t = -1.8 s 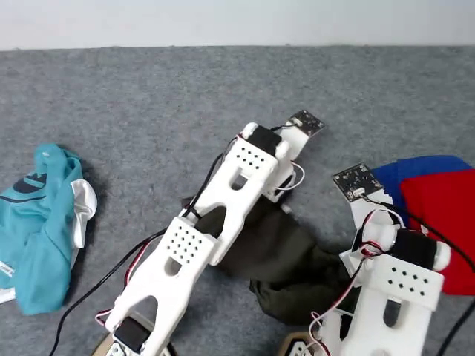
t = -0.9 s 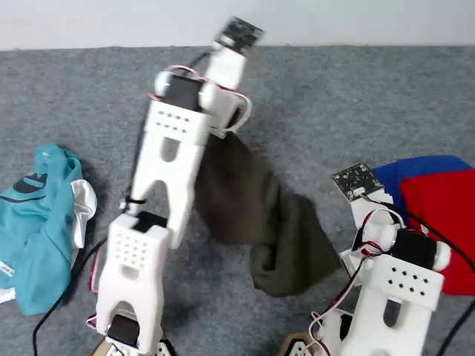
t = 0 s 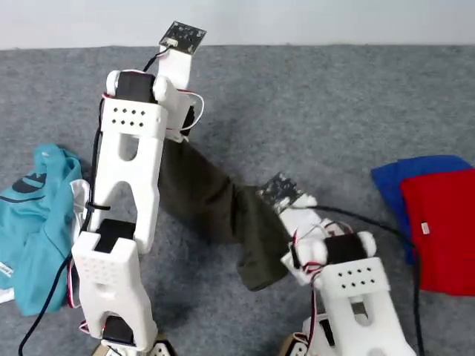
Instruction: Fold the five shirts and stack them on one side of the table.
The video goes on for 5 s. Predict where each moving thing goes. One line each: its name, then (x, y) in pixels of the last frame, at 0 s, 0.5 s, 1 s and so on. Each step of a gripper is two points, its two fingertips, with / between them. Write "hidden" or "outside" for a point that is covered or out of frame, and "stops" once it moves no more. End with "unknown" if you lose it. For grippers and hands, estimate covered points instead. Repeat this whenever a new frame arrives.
dark olive T-shirt: (229, 211) (229, 211) (227, 210) (234, 201) (246, 160) (257, 148) (269, 168) (313, 198) (319, 212) (303, 225) (298, 234)
left gripper: (172, 141)/(180, 142) (173, 142)/(180, 143) (173, 142)/(180, 143) (173, 142)/(180, 143) (162, 117)/(170, 119) (152, 113)/(162, 114) (148, 134)/(159, 133) (140, 153)/(162, 153) (156, 174)/(177, 179) (175, 187)/(191, 193) (178, 190)/(195, 196)
right gripper: (288, 253)/(309, 242) (285, 258)/(307, 245) (286, 245)/(298, 239) (294, 190)/(302, 187) (327, 124)/(336, 121) (355, 109)/(366, 106) (372, 121)/(384, 118) (375, 128)/(387, 124) (350, 140)/(361, 136) (307, 181)/(317, 177) (302, 206)/(320, 200)

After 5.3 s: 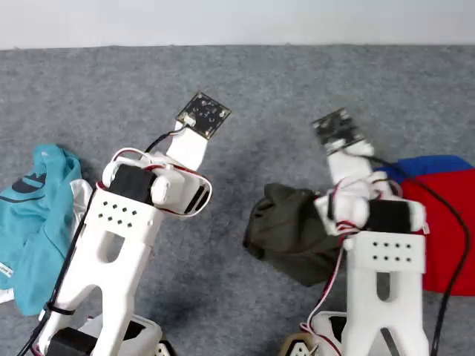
dark olive T-shirt: (298, 234) (298, 234) (298, 234) (297, 221) (287, 210) (287, 224) (295, 246) (295, 250) stops
left gripper: (178, 190)/(195, 196) (178, 190)/(195, 196) (178, 190)/(195, 196) (178, 190)/(195, 196) (179, 193)/(196, 198) (184, 194)/(203, 200) (191, 194)/(214, 200) (212, 195)/(234, 204) (216, 203)/(235, 213) (216, 222)/(236, 231) (219, 232)/(227, 237)
right gripper: (315, 208)/(340, 200) (299, 209)/(316, 203) (282, 210)/(292, 205) (279, 176)/(287, 171) (308, 136)/(318, 130) (325, 146)/(335, 142) (325, 178)/(333, 174) (317, 187)/(326, 184) stops

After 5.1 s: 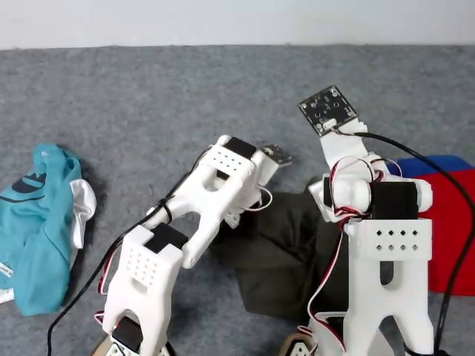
dark olive T-shirt: (296, 251) (286, 219) (273, 187) (269, 222) (261, 265) (257, 215) (237, 180) (233, 152) (233, 155) (234, 175) (234, 192)
left gripper: (220, 234)/(226, 237) (174, 173)/(180, 177) (108, 118)/(115, 122) (21, 167)/(29, 167) (23, 183)/(32, 182) (64, 129)/(72, 129) (92, 84)/(99, 85) (100, 52)/(107, 52) (106, 60)/(113, 61) (111, 94)/(118, 95) (113, 139)/(121, 140)
right gripper: (316, 188)/(324, 185) (343, 153)/(351, 150) (389, 121)/(397, 118) (472, 192)/(474, 187) (467, 226)/(474, 223) (440, 100)/(449, 98) (380, 40)/(389, 38) (348, 9)/(356, 6) (333, 18)/(341, 16) (321, 67)/(330, 64) (315, 132)/(323, 128)

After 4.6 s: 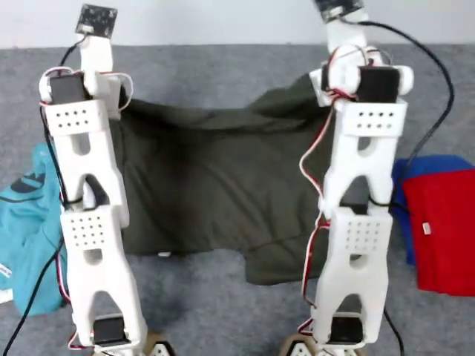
dark olive T-shirt: (234, 182) (234, 196) (233, 207) (232, 211) (233, 212) (234, 212) (236, 212) (236, 212) (236, 212) (236, 212) (238, 205)
left gripper: (112, 105)/(120, 105) (114, 151)/(121, 153) (113, 190)/(119, 191) (107, 215)/(114, 216) (102, 235)/(109, 238) (104, 223)/(116, 225) (107, 212)/(123, 212) (117, 204)/(132, 205) (133, 200)/(143, 202) (140, 198)/(148, 199) (140, 197)/(148, 199)
right gripper: (318, 82)/(327, 79) (314, 150)/(322, 146) (311, 201)/(320, 198) (312, 226)/(320, 222) (312, 232)/(320, 228) (318, 226)/(330, 221) (324, 219)/(340, 214) (321, 204)/(336, 200) (312, 184)/(323, 181) (310, 175)/(318, 173) (310, 162)/(318, 160)

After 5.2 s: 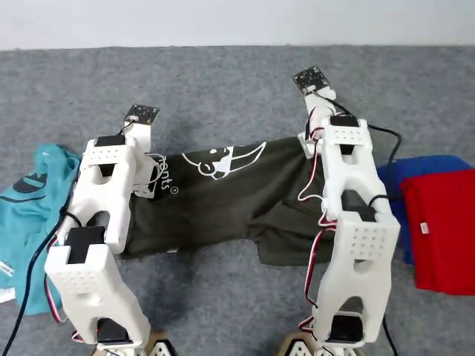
left gripper: (140, 197)/(148, 199) (140, 197)/(148, 199) (140, 197)/(148, 199) (140, 197)/(148, 199) (140, 197)/(148, 199) (140, 197)/(148, 199) (140, 197)/(148, 199) (134, 198)/(142, 199) (112, 198)/(121, 200) (96, 196)/(105, 198) (93, 196)/(102, 197)
right gripper: (310, 154)/(318, 151) (316, 139)/(324, 136) (332, 174)/(341, 173) (330, 240)/(338, 239) (313, 228)/(322, 224) (325, 223)/(332, 217) (337, 219)/(341, 211) (346, 217)/(349, 205) (344, 227)/(348, 205) (343, 239)/(348, 215) (339, 236)/(343, 221)

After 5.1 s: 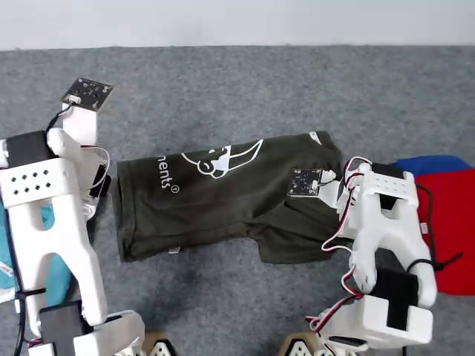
dark olive T-shirt: (238, 198) (238, 198) (238, 198) (238, 198) (238, 198) (238, 198) (238, 198) (230, 193) stops
left gripper: (93, 196)/(102, 197) (93, 196)/(102, 197) (96, 208)/(105, 209) (96, 208)/(105, 210) (96, 208)/(105, 210) (96, 209)/(105, 211) (99, 214)/(108, 216) (99, 215)/(108, 217) (100, 217)/(109, 219) (101, 220)/(110, 221) (102, 222)/(111, 224)
right gripper: (338, 234)/(342, 222) (324, 216)/(327, 209) (317, 191)/(320, 184) (310, 182)/(315, 172) (313, 197)/(323, 178) (322, 260)/(327, 238) (317, 258)/(321, 247) (314, 219)/(319, 212) (314, 209)/(321, 201) (313, 208)/(324, 200) (312, 208)/(327, 198)

